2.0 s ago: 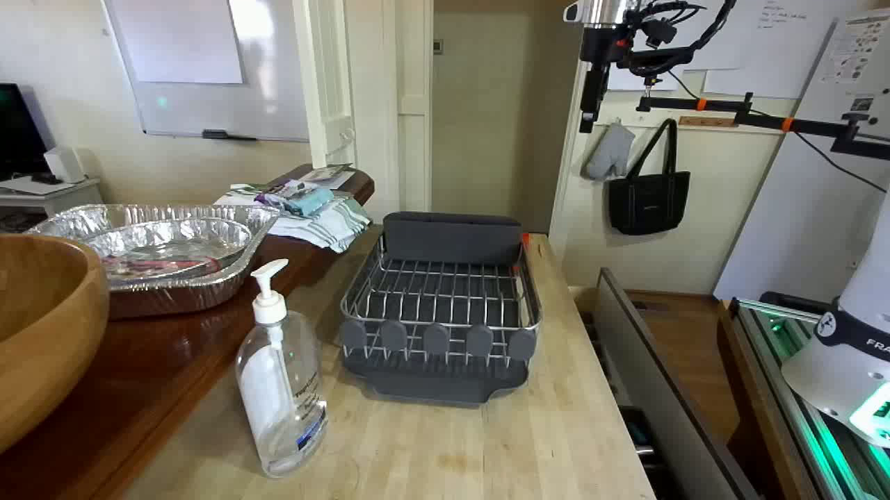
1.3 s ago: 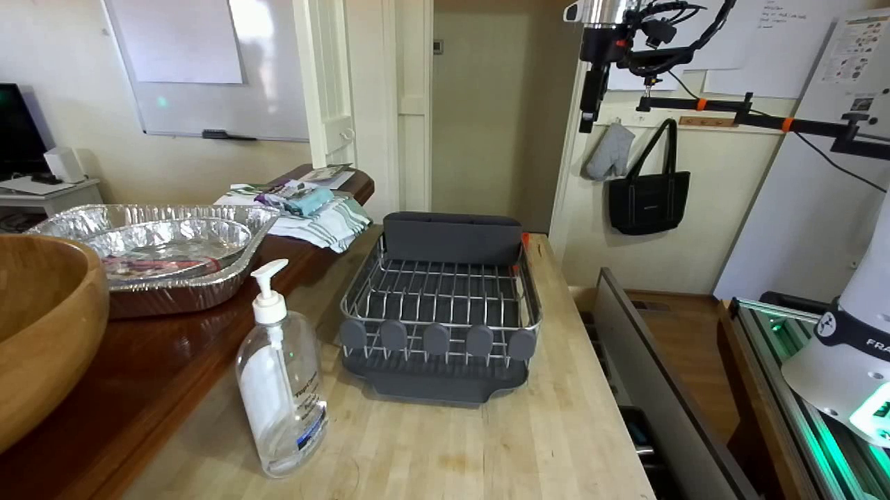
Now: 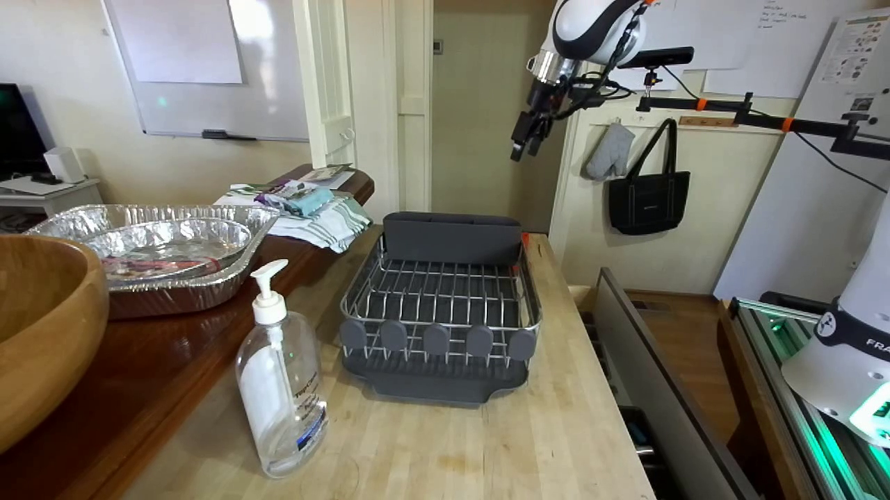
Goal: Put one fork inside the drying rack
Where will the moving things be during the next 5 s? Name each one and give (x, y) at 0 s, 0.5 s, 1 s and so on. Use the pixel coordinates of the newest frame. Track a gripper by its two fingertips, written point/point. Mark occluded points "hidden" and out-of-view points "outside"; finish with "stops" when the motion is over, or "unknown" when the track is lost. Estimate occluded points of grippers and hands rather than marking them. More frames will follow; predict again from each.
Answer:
gripper: (532, 156)/(517, 161) (526, 158)/(511, 164) (502, 171)/(491, 180) (486, 190)/(478, 201) (480, 210)/(472, 222) (479, 225)/(470, 237) (478, 235)/(469, 246) (478, 234)/(469, 246) (476, 219)/(465, 230) (472, 212)/(460, 222) (467, 219)/(454, 229)

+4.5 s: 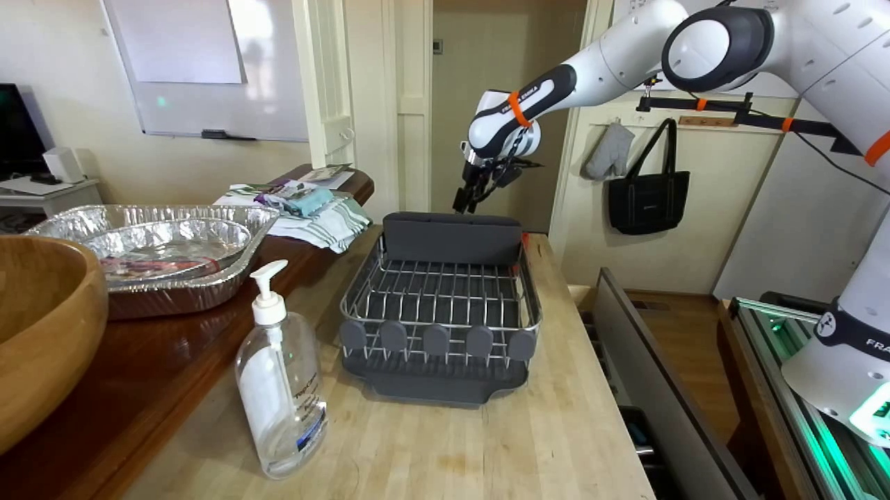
gripper: (471, 213)/(459, 222) (467, 220)/(454, 229) (465, 226)/(453, 235) (465, 230)/(456, 238) (461, 235)/(458, 237) (462, 231)/(456, 236) (464, 226)/(455, 237) (463, 232)/(458, 240) (461, 238)/(460, 239) (460, 236)/(459, 238) (456, 218)/(455, 219)

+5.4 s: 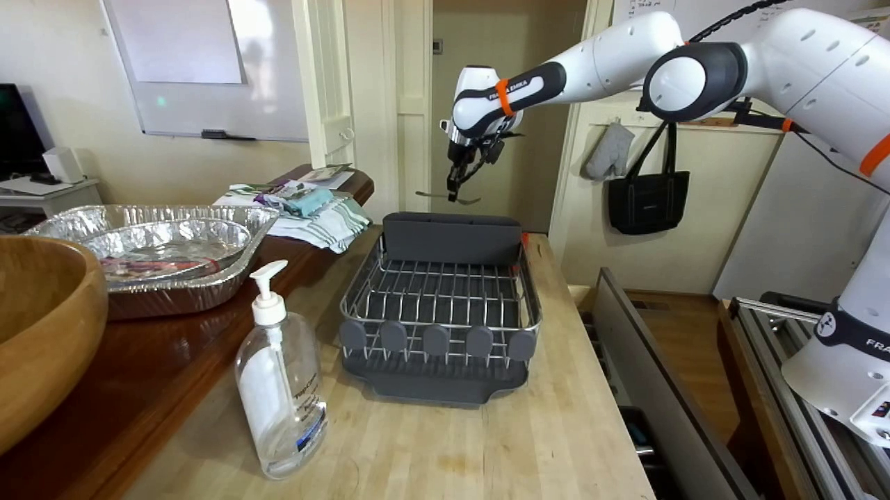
silver metal fork: (449, 197) (458, 178) (473, 174) (488, 174) (498, 182) (495, 188) (492, 193) (482, 196) (474, 200) (468, 207) (464, 211)
gripper: (454, 200)/(454, 201) (464, 180)/(463, 181) (476, 169)/(477, 170) (492, 173)/(494, 174) (501, 179)/(503, 180) (499, 183)/(501, 184) (499, 187)/(501, 188) (489, 189)/(491, 190) (480, 193)/(482, 195) (475, 199)/(477, 200) (471, 201)/(473, 202)

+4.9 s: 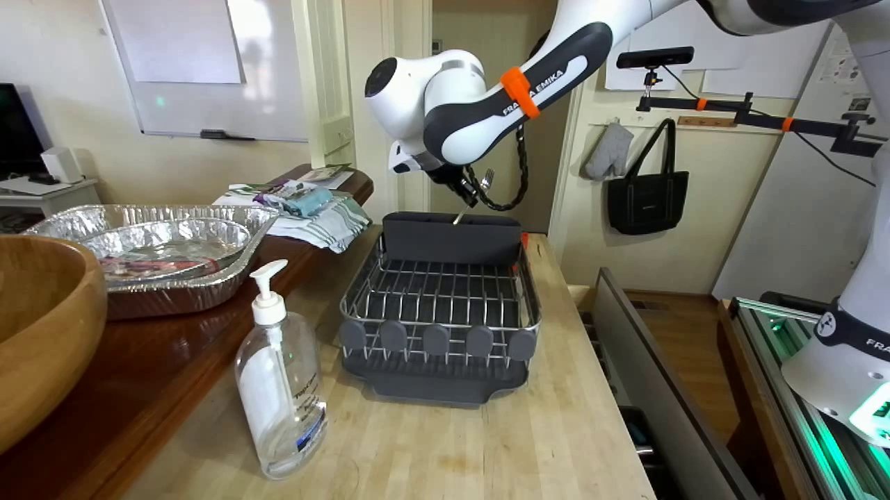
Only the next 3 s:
silver metal fork: (464, 211) (463, 212) (466, 223) (469, 232) stops
gripper: (471, 201)/(474, 202) (469, 201)/(472, 203) (462, 195)/(478, 207) (454, 183)/(479, 201) (458, 163)/(479, 182) (470, 158)/(483, 174) (489, 164)/(491, 177)

